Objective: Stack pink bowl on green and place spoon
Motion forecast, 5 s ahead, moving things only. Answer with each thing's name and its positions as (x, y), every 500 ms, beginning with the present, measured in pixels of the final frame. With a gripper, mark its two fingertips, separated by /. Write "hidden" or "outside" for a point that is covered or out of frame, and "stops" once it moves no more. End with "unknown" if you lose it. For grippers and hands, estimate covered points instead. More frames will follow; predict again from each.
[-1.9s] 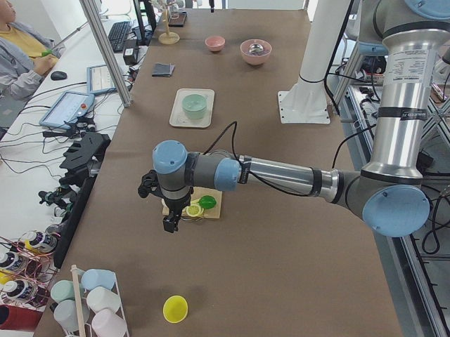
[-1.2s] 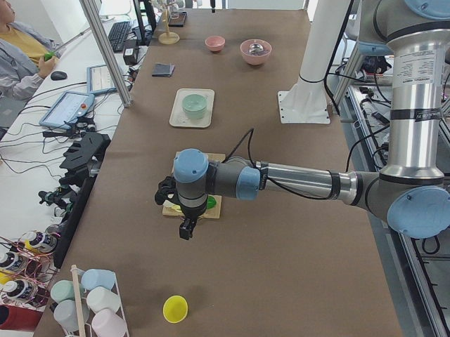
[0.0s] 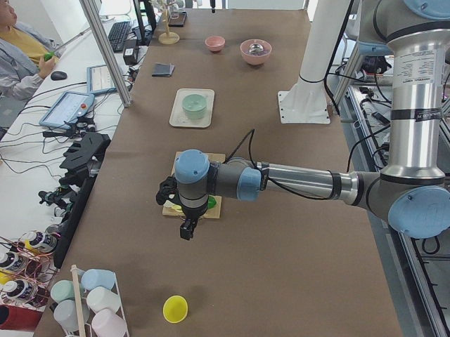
small pink bowl: (215, 44) (215, 44) (215, 44) (215, 44) (215, 44) (215, 44) (213, 45) (205, 48) (200, 59) (197, 75) (195, 87)
robot's left gripper: (190, 235)/(201, 213) (190, 235)/(202, 212) (191, 232)/(203, 210) (192, 233)/(203, 211) (192, 233)/(203, 210) (192, 232)/(203, 210) (190, 228)/(198, 205) (184, 204)/(188, 183) (181, 176)/(180, 159) (186, 167)/(181, 153) (191, 169)/(185, 156)
robot's right gripper: (214, 12)/(213, 5) (215, 13)/(213, 6) (215, 14)/(213, 8) (213, 23)/(212, 17) (214, 36)/(213, 30) (216, 39)/(215, 35) (216, 38)/(216, 38) (208, 39)/(208, 39) (198, 53)/(198, 52) (200, 69)/(200, 69) (200, 82)/(201, 82)

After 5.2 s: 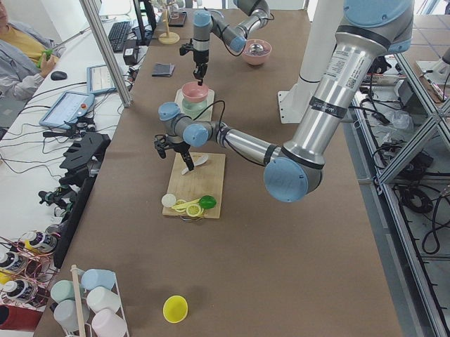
small pink bowl: (195, 92) (195, 95) (195, 98) stops
white spoon: (196, 164) (196, 164) (197, 164) (197, 164) (197, 152) (192, 126) (187, 104) (188, 104) hidden (188, 105) (188, 105)
robot's left gripper: (191, 170)/(185, 157) (194, 171)/(188, 159) (197, 170)/(191, 161) (196, 169)/(194, 165) (194, 158)/(193, 157) (187, 122)/(187, 122) (186, 102)/(186, 101) (188, 99)/(187, 95) (186, 126)/(183, 111) (183, 187)/(189, 169) (188, 229)/(197, 208)
robot's right gripper: (200, 85)/(200, 84) (200, 88)/(200, 88) (199, 89)/(200, 88) (194, 85)/(198, 81) (194, 67)/(200, 63) (197, 49)/(201, 45) (203, 39)/(204, 34) (206, 37)/(207, 31) (206, 35)/(206, 30) (206, 27)/(205, 21) (209, 21)/(207, 15)

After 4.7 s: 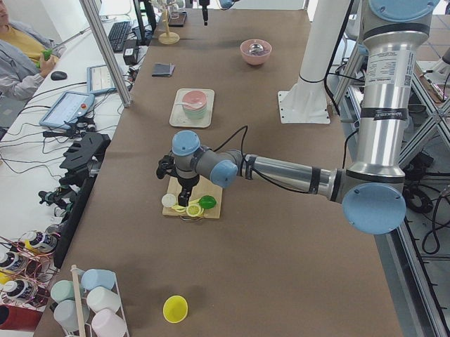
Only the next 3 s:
robot's left gripper: (186, 205)/(194, 186) (188, 235)/(198, 214) (188, 239)/(198, 217) stops
robot's right gripper: (207, 24)/(206, 18) (209, 21)/(208, 15) (209, 21)/(208, 15) (214, 21)/(213, 15) stops

